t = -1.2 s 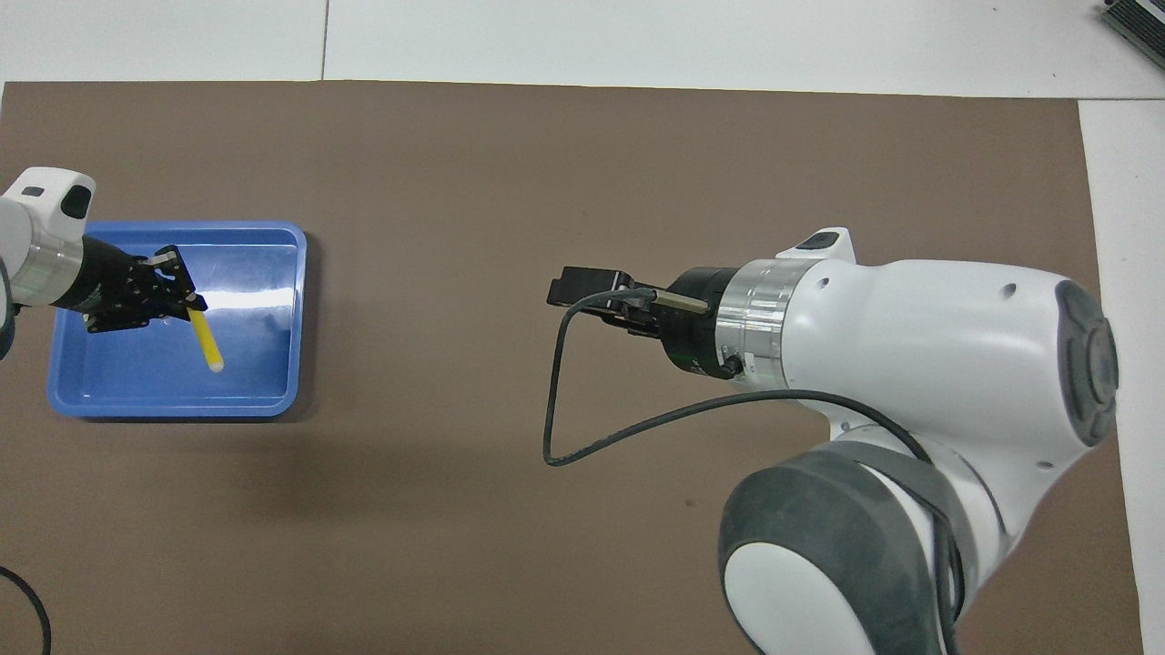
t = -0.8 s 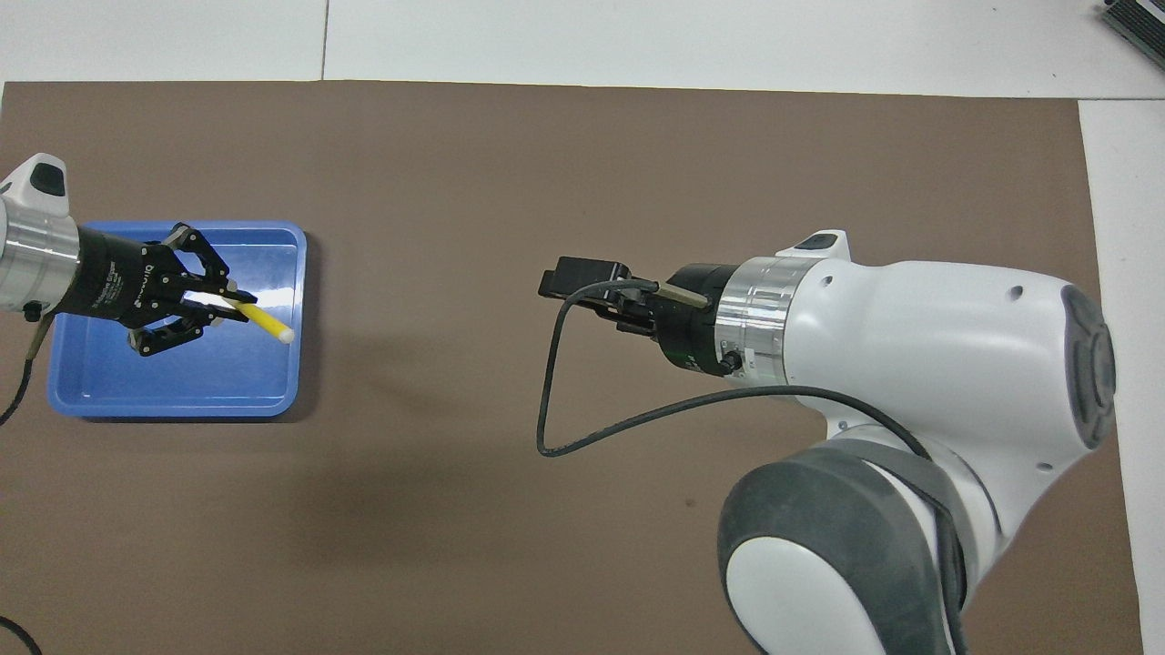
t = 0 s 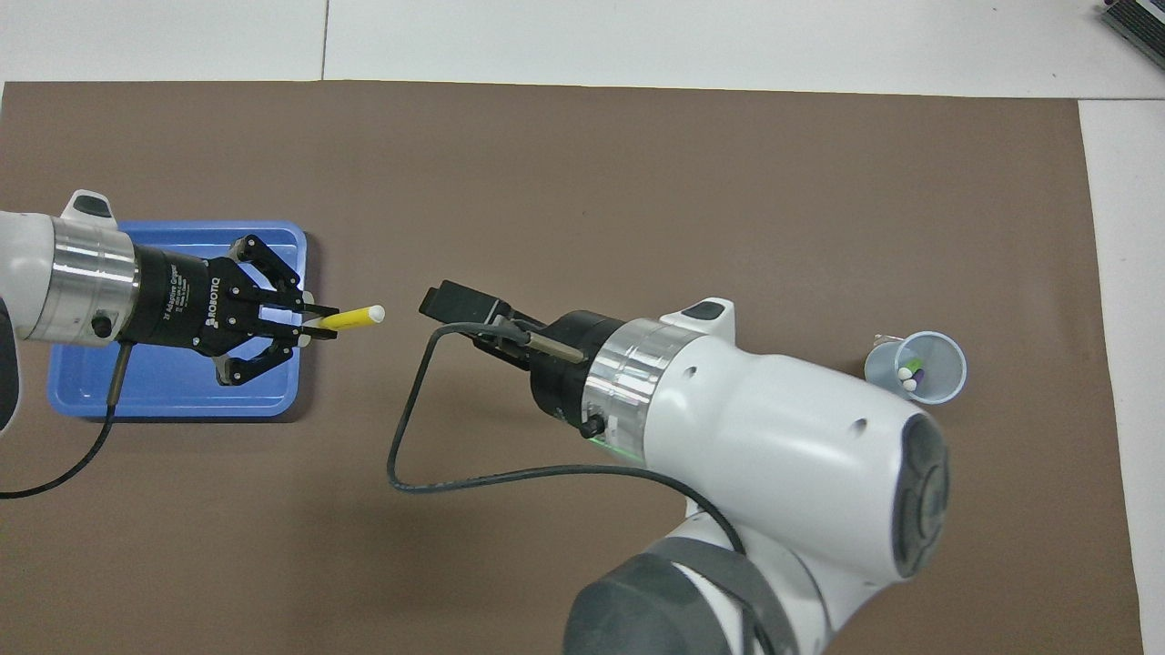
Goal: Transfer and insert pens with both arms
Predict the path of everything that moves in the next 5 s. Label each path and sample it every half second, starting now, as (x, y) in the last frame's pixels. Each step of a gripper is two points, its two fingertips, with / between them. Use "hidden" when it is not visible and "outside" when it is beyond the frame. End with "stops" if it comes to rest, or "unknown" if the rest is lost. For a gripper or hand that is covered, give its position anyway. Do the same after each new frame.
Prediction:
yellow pen: (344, 320) (357, 353) (370, 366) (371, 364) (371, 364) (372, 364) (373, 364) (383, 361) (451, 352) (648, 325) (853, 302)
robot's left gripper: (330, 313)/(329, 329) (340, 349)/(340, 365) (358, 358)/(357, 374) (357, 359)/(357, 375) (356, 360)/(356, 376) (357, 360)/(357, 376) (356, 360)/(356, 377) (361, 350)/(360, 390) (359, 342)/(357, 401) (319, 376)/(290, 424) (201, 394)/(154, 418)
robot's right gripper: (507, 344)/(433, 302) (440, 338)/(371, 304) (406, 350)/(334, 320) (397, 349)/(347, 328) (385, 364)/(343, 348) (381, 362)/(349, 350) (376, 360)/(360, 354) (382, 357)/(366, 351) (443, 351)/(427, 347) (646, 321)/(631, 323) (859, 298)/(846, 307)

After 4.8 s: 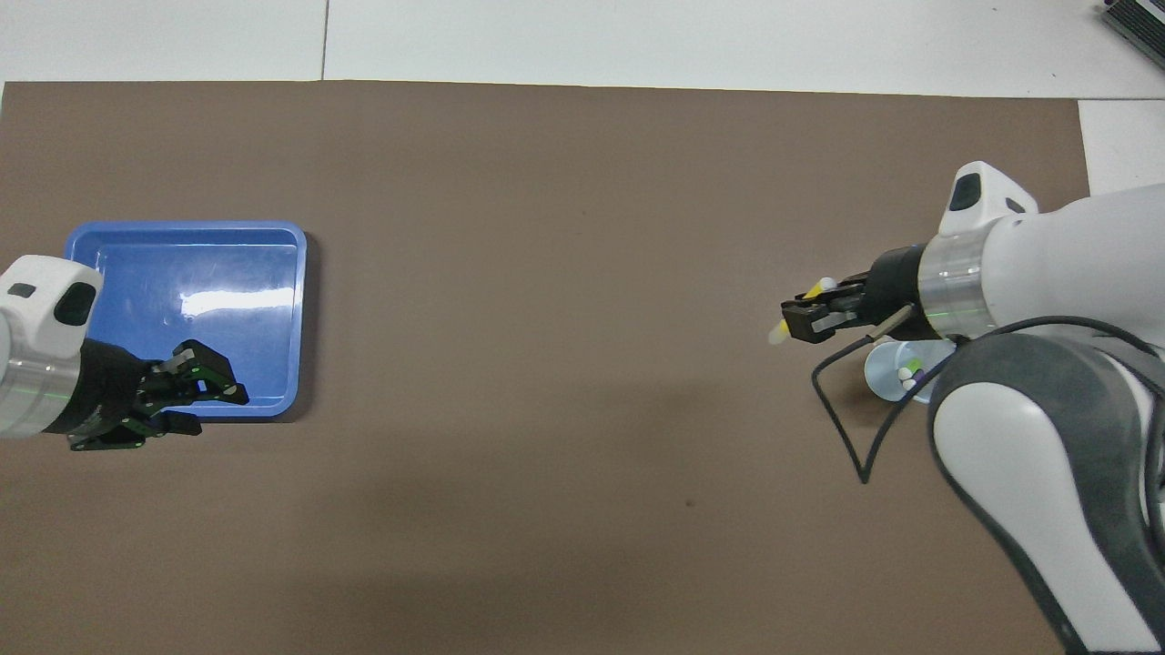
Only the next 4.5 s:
yellow pen: (803, 309) (957, 287) (949, 322) (926, 346) stops
robot's left gripper: (242, 393)/(198, 423) (159, 377)/(84, 407) (142, 367)/(60, 401) (121, 350)/(31, 380) (85, 303)/outside (81, 304)/outside (105, 313)/outside stops
robot's right gripper: (797, 306)/(783, 312) (952, 286)/(940, 298) (948, 327)/(938, 338) (932, 340)/(918, 352) (980, 315)/(926, 358) (1019, 333)/(949, 371) (1011, 323)/(935, 363) (1031, 309)/(951, 342) (1020, 305)/(936, 331) (1039, 304)/(953, 330)

